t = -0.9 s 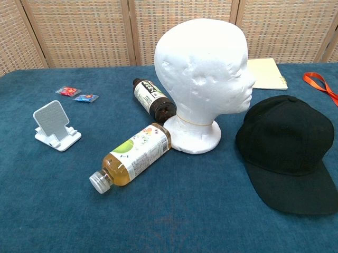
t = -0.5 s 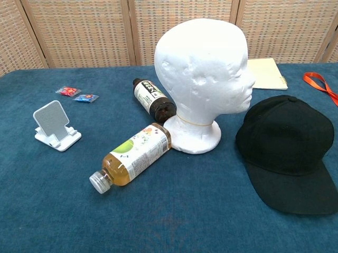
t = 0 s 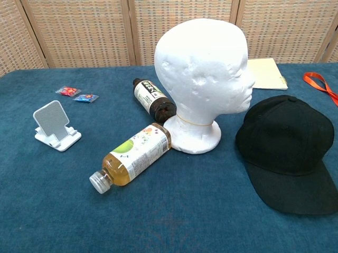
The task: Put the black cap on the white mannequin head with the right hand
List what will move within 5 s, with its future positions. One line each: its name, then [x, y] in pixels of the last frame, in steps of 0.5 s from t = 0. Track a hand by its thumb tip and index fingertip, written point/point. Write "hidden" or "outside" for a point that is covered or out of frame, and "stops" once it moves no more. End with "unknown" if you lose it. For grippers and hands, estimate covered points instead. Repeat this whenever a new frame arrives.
black baseball cap: [288, 153] [288, 153] [288, 153] [286, 148] [292, 115] [291, 91] [290, 89] [283, 85] [289, 25] hidden [227, 0]
five-fingered robot hand: outside outside [306, 224]/[241, 167] [300, 213]/[240, 163] [302, 165]/[259, 128] [318, 120]/[291, 87] [316, 112]/[306, 88] [318, 101]/[322, 93] outside outside outside

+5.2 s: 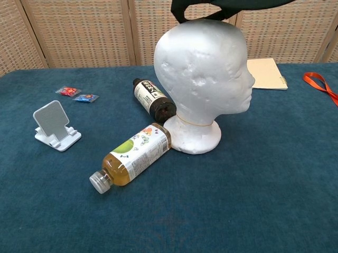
black baseball cap: [227, 0] [203, 0] [201, 10] [201, 26] [208, 28] [214, 33] [220, 34] [215, 52] stops
five-fingered robot hand: outside outside [279, 16]/[275, 8] [273, 39]/[269, 24] [279, 49]/[274, 34] [290, 48]/[284, 33] [298, 53]/[292, 40] [293, 70]/[286, 58] [293, 75]/[251, 2] [307, 62]/[285, 0] outside

